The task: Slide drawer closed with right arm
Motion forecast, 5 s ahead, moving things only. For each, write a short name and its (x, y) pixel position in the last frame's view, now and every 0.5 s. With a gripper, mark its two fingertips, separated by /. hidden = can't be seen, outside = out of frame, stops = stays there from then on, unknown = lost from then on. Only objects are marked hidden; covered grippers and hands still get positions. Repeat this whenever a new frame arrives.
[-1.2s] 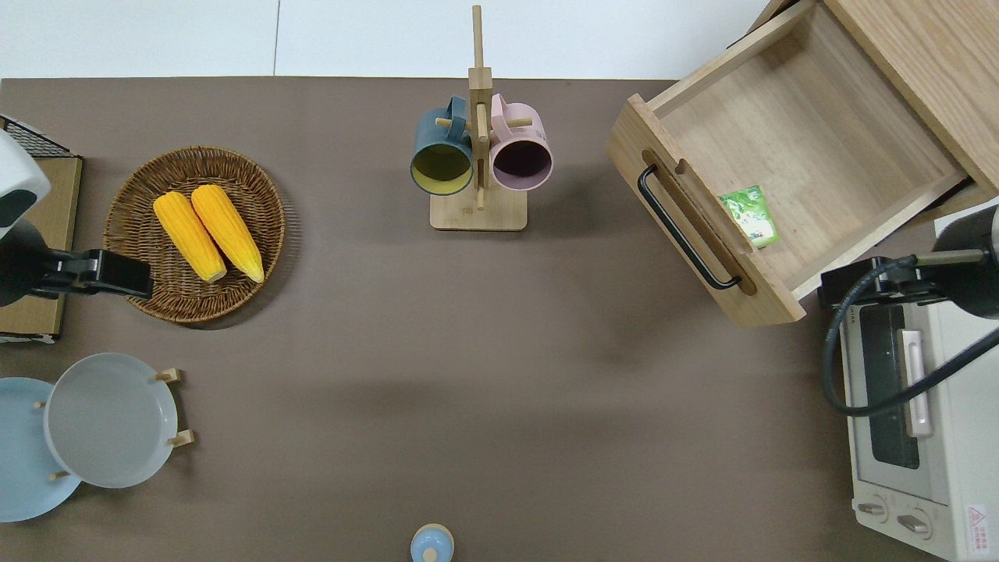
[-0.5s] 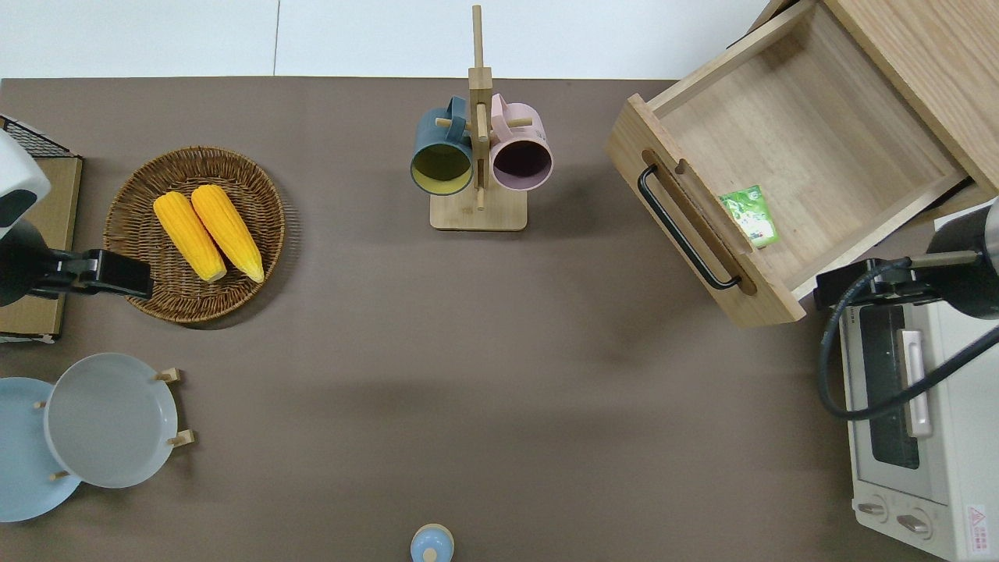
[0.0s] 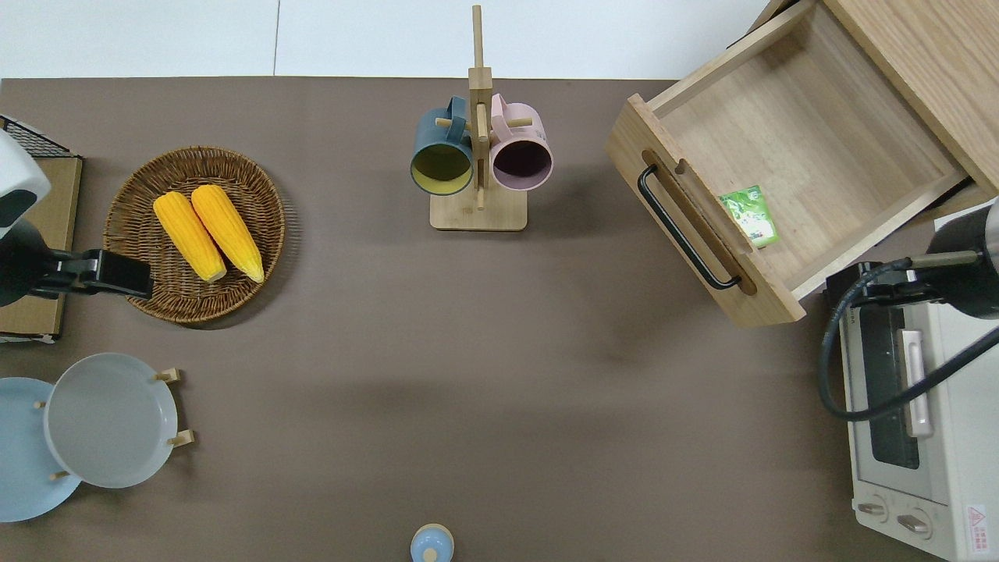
wooden drawer with black handle: (784, 165) (784, 165) (784, 165) (784, 165) (784, 165) (784, 165) (784, 165) (784, 165) (788, 163) (814, 145) (857, 115)
right gripper: (827, 281)/(827, 301) (801, 285)/(801, 305) (775, 289)/(775, 308) (695, 300)/(692, 316) (626, 300)/(623, 313) (599, 283)/(601, 295) (623, 260)/(629, 272) (657, 240)/(663, 251) (686, 220)/(694, 231) (715, 201)/(723, 211) (759, 171)/(766, 182)

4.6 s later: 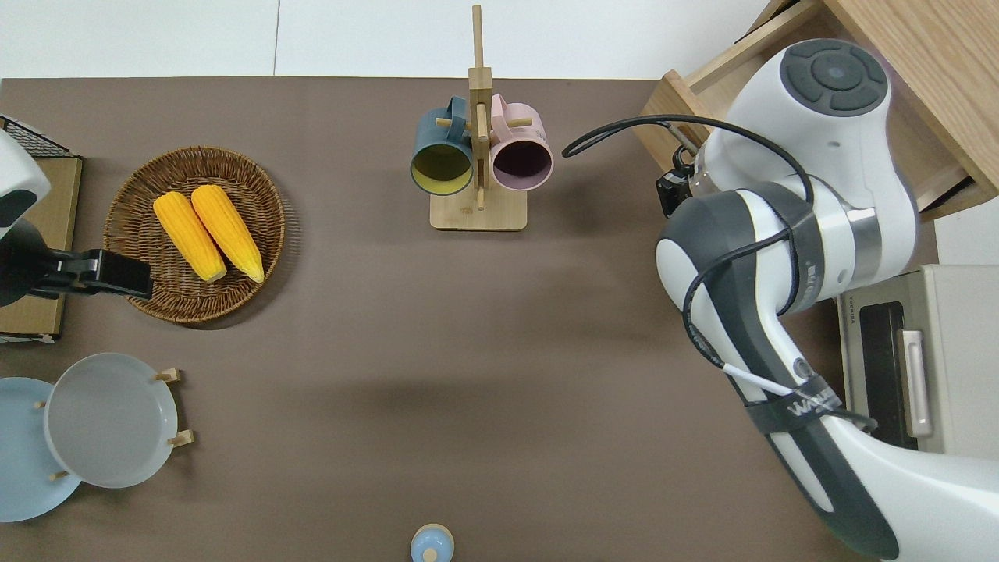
wooden drawer with black handle: (819, 140) (866, 109) (905, 83) (930, 66) (944, 56) stops
right gripper: (721, 197)/(729, 208) (767, 165)/(775, 176) (807, 139)/(815, 150) (829, 126)/(836, 137) (826, 122)/(832, 134) (783, 132)/(788, 144) (746, 158)/(749, 172) (726, 232)/(727, 248) (759, 290)/(760, 307) (798, 300)/(799, 318) (805, 289)/(806, 310)

